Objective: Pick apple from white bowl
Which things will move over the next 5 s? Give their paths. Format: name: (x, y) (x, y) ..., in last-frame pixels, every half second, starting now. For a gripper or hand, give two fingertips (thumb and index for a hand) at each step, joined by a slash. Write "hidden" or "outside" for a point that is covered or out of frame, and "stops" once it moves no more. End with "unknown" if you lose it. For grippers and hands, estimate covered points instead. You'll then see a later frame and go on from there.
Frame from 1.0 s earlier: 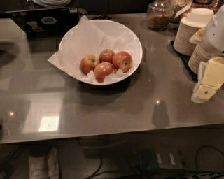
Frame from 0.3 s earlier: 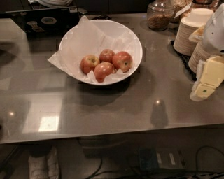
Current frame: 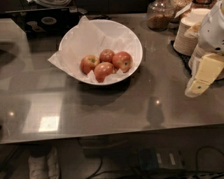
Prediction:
robot gripper: (189, 94)/(185, 35) (179, 90)/(175, 34) (174, 89)/(169, 36) (167, 86)/(162, 33) (153, 76)/(149, 28) (141, 67)/(138, 26) (136, 63)/(133, 27) (131, 62)/(129, 31) (127, 64)/(125, 34) (124, 67)/(121, 38) (123, 69)/(119, 41)

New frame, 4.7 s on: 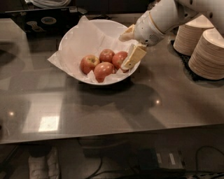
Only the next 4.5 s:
large red apple: (123, 62) (123, 62) (123, 62) (123, 61) (122, 61) (122, 61) (125, 58) (130, 53) (131, 46) (130, 37)
robot gripper: (123, 68)/(120, 39) (122, 69)/(119, 42) (121, 71)/(118, 45) (120, 72)/(117, 49) (119, 73)/(117, 52) (119, 73)/(117, 53) (123, 70)/(120, 50) (128, 65)/(124, 45) (130, 59)/(124, 37) (129, 52)/(121, 27)
human hand on the left: outside outside outside (25, 11)/(21, 14) (22, 13)/(19, 16) (22, 13)/(19, 16) (33, 11)/(30, 14) (49, 8)/(45, 10) (55, 7)/(51, 9) (56, 7)/(53, 9)
human hand on the right: outside outside outside (66, 7)/(70, 9) (64, 10)/(68, 12) (64, 10)/(67, 12) (63, 9)/(66, 12) stops

